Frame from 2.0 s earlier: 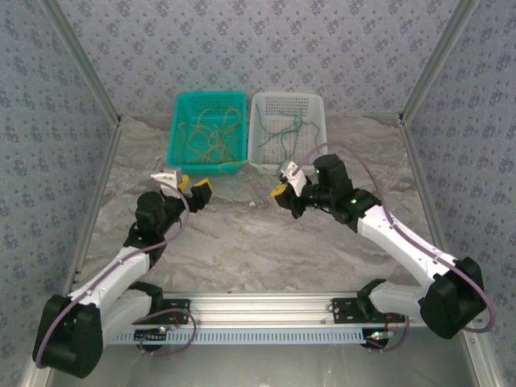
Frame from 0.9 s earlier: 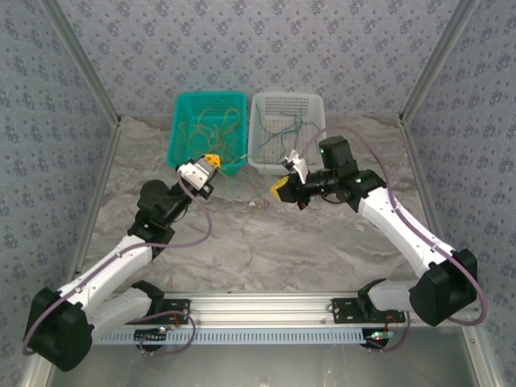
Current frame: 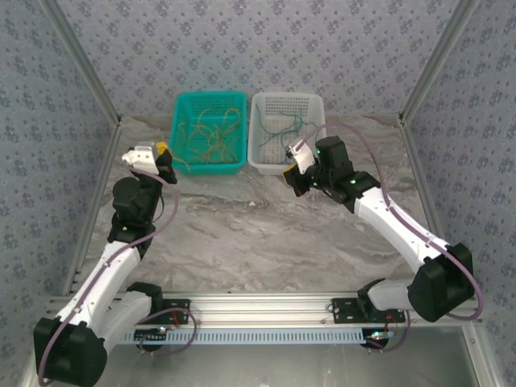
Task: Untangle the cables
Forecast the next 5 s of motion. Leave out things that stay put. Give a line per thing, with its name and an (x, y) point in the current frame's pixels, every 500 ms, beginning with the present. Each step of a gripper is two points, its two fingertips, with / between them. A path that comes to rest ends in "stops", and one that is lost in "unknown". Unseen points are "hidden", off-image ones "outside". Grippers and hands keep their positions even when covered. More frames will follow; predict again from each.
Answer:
yellow cable: (179, 179) (194, 176) (210, 179) (219, 184) (218, 184) (215, 184) (221, 179) (238, 182) (247, 182) stops
green cable: (182, 179) (196, 180) (213, 186) (226, 189) (227, 184) (228, 171) (240, 164) (251, 164) (256, 162) (260, 158) (260, 158)
robot's left gripper: (163, 144)/(163, 144) (182, 139)/(182, 139) (217, 154)/(217, 154) (224, 158)/(224, 158) (205, 156)/(205, 156) (193, 158)/(193, 158) (202, 161)/(202, 161) (213, 161)/(213, 161) (268, 170)/(268, 170) (263, 157)/(280, 174) (200, 139)/(215, 149)
robot's right gripper: (284, 173)/(285, 172) (279, 177)/(283, 173) (254, 180)/(262, 168) (227, 179)/(231, 174) (238, 176)/(238, 176) (269, 167)/(269, 167) (287, 163)/(287, 163) (292, 162)/(292, 162) (279, 161)/(279, 161) (287, 154)/(287, 154) (294, 160)/(294, 159)

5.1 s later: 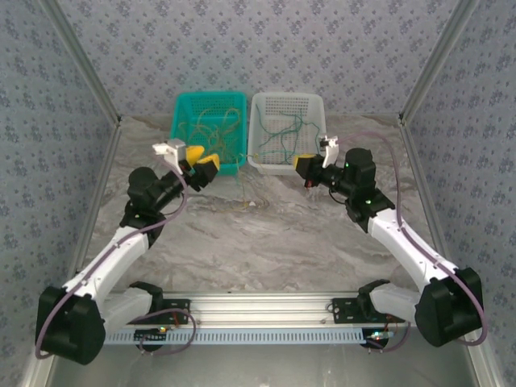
yellow cable: (246, 180) (246, 181) (246, 181) (246, 180) (246, 179) (245, 177) (245, 176) (245, 178) (244, 180) (243, 175) (241, 170)
green cable: (260, 159) (257, 160) (256, 161) (256, 161) (256, 158) (256, 156) (256, 157) (257, 163) (259, 170) (248, 166) (238, 161)
robot's left gripper: (203, 148)/(217, 155) (223, 164)/(229, 168) (228, 164)/(228, 164) (227, 162)/(227, 162) (228, 161)/(236, 164) (236, 158)/(237, 159) (232, 158)/(232, 158) (233, 160)/(233, 160) (239, 161)/(239, 161) (242, 164)/(242, 164) (207, 157)/(208, 157)
robot's right gripper: (294, 158)/(295, 158) (290, 160)/(290, 159) (288, 159)/(289, 159) (288, 159)/(289, 159) (290, 158)/(291, 157) (287, 156)/(287, 155) (286, 167)/(299, 162) (311, 174)/(333, 165) (286, 180)/(300, 166) (251, 174)/(257, 160) (275, 163)/(275, 162)

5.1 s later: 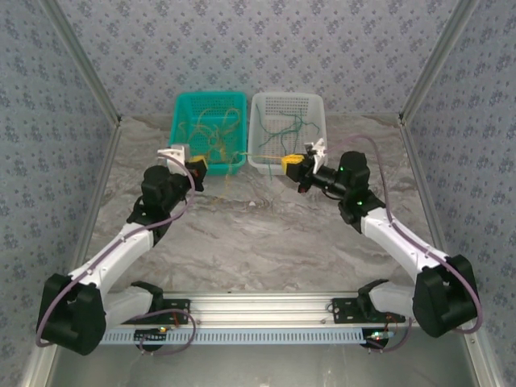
yellow cable: (241, 169) (278, 166) (314, 162) (326, 163) (338, 164) (349, 165) (307, 129) (248, 91) (215, 119) (213, 133) (211, 141)
green cable: (235, 160) (208, 167) (180, 174) (202, 157) (270, 123) (285, 130) (285, 136) stops
robot's left gripper: (202, 158)/(202, 158) (180, 157)/(180, 157) (163, 162)/(163, 162) (193, 141)/(193, 141) (246, 105)/(246, 105) (256, 110)/(268, 112) (233, 125)/(251, 127) (173, 183)/(194, 181) (166, 188)/(187, 184) (168, 192)/(190, 188) (178, 187)/(197, 184)
robot's right gripper: (282, 160)/(283, 160) (326, 152)/(327, 152) (358, 152)/(359, 152) (352, 159)/(353, 158) (368, 152)/(369, 152) (390, 100)/(391, 100) (331, 57)/(332, 57) (256, 5)/(256, 5) (220, 59)/(221, 58) (221, 92)/(221, 92) (215, 128)/(231, 120)

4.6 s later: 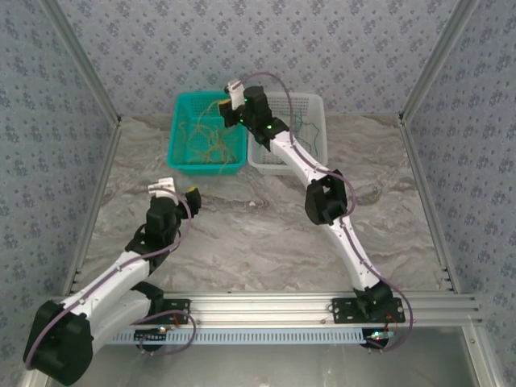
robot's left gripper: (169, 192)/(192, 188) (179, 191)/(198, 189) (199, 196)/(221, 197) (212, 189)/(219, 190) (207, 150)/(207, 150) (205, 103)/(205, 103) (193, 123)/(214, 123) (149, 169)/(179, 165) (136, 185)/(165, 180) (149, 187)/(176, 185) (146, 183)/(173, 181)
robot's right gripper: (220, 104)/(221, 104) (217, 125)/(233, 117) (238, 130)/(256, 116) (257, 155)/(276, 140) (269, 165)/(289, 153) (274, 170)/(294, 161) (294, 164)/(317, 159) (349, 168)/(379, 175) (357, 185)/(384, 191) (345, 185)/(372, 187) (344, 185)/(371, 186)

